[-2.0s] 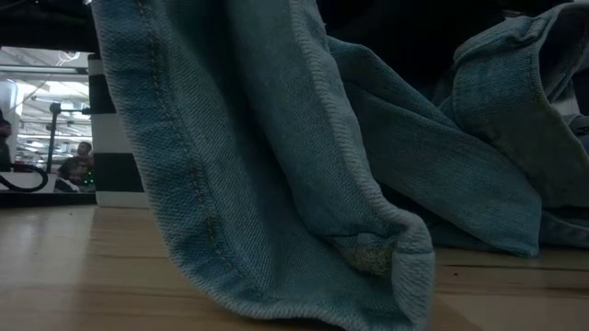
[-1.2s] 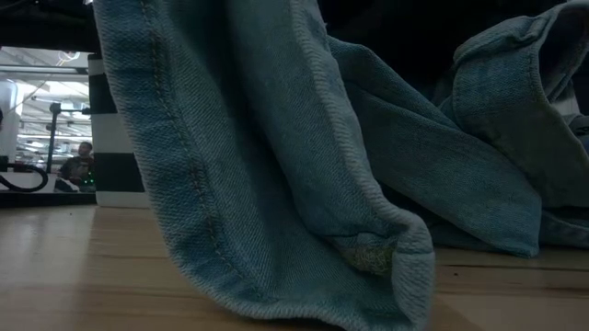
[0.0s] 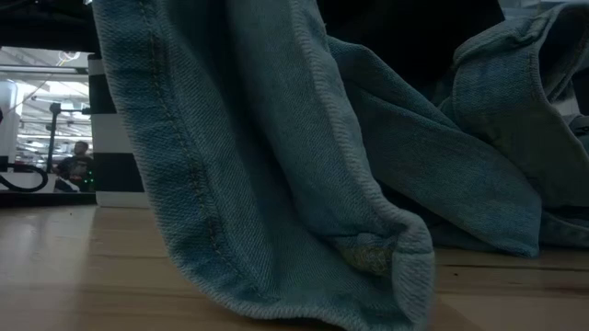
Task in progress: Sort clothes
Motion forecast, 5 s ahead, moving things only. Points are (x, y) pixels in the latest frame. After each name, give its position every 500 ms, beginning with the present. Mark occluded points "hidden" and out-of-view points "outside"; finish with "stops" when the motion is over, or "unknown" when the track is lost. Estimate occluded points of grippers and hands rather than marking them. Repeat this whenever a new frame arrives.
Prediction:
black garment: (400, 32) (400, 32) (400, 32) (400, 32) (400, 32) (398, 32) (394, 30) (385, 19) hidden hidden hidden

